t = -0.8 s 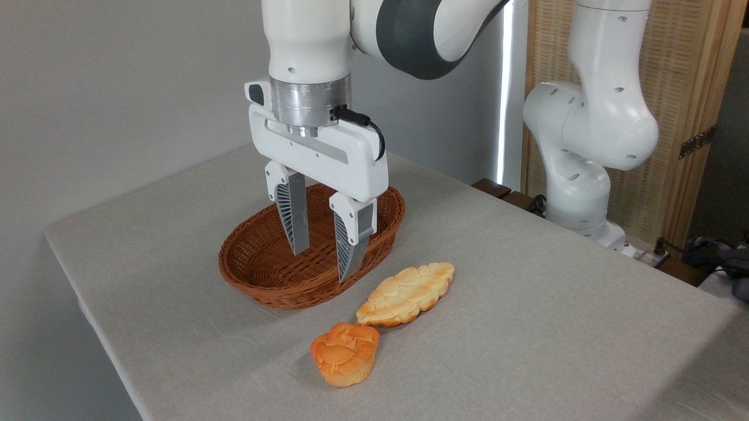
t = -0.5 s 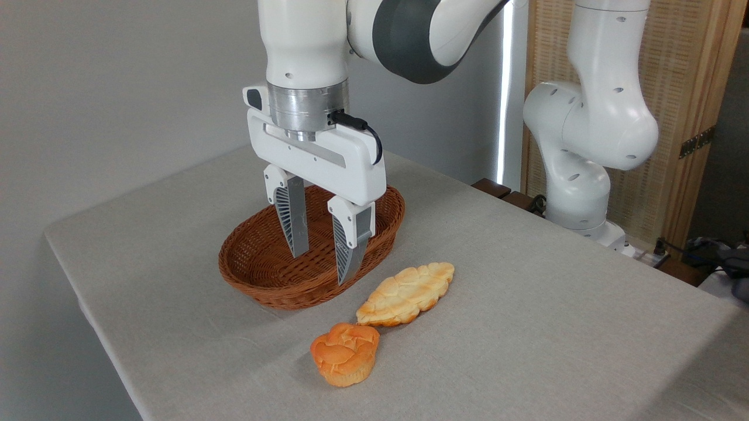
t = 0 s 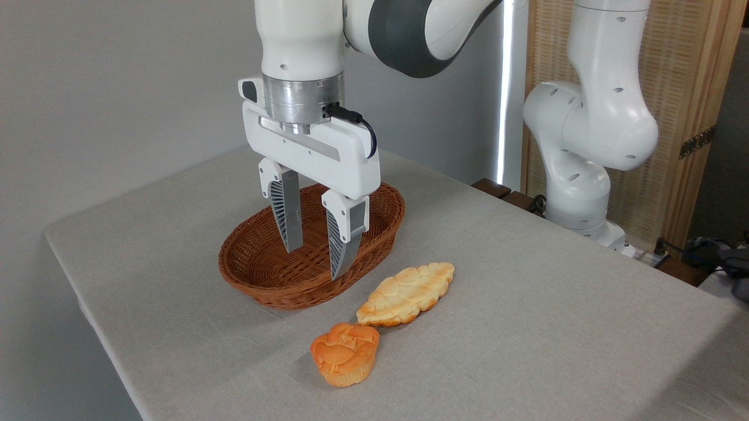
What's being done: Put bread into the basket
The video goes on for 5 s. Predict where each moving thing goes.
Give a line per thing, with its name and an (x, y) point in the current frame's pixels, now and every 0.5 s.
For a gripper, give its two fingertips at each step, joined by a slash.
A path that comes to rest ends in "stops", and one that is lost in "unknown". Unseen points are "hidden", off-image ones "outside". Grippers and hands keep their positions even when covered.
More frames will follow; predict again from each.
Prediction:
round orange bread roll: (345, 354) (345, 354) (345, 354) (345, 354) (342, 353) (342, 352) (344, 354) (346, 357) (318, 308) (289, 259) (282, 246)
white robot gripper with grey fingers: (294, 249)/(337, 277) (296, 271)/(342, 299) (299, 293)/(347, 321) (313, 319)/(361, 347) (322, 338)/(369, 365) (323, 344)/(370, 371) (327, 346)/(364, 368) (331, 347)/(357, 364) (302, 299)/(327, 315) (274, 250)/(296, 266) (260, 227)/(284, 245)

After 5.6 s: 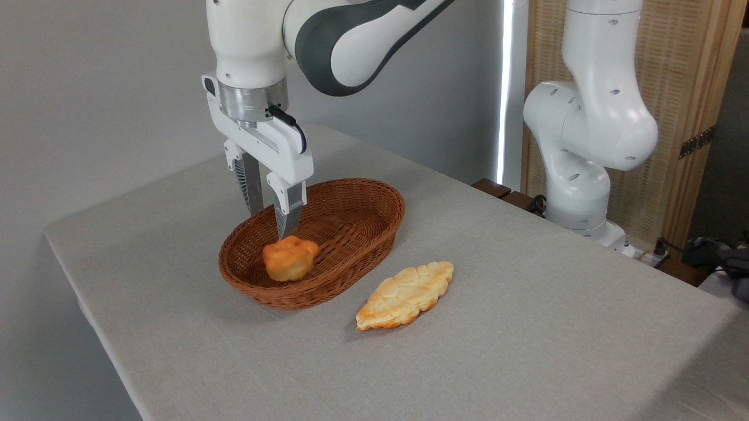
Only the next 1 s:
white robot gripper with grey fingers: (256, 220)/(284, 242) (271, 251)/(308, 273) (283, 264)/(322, 292)

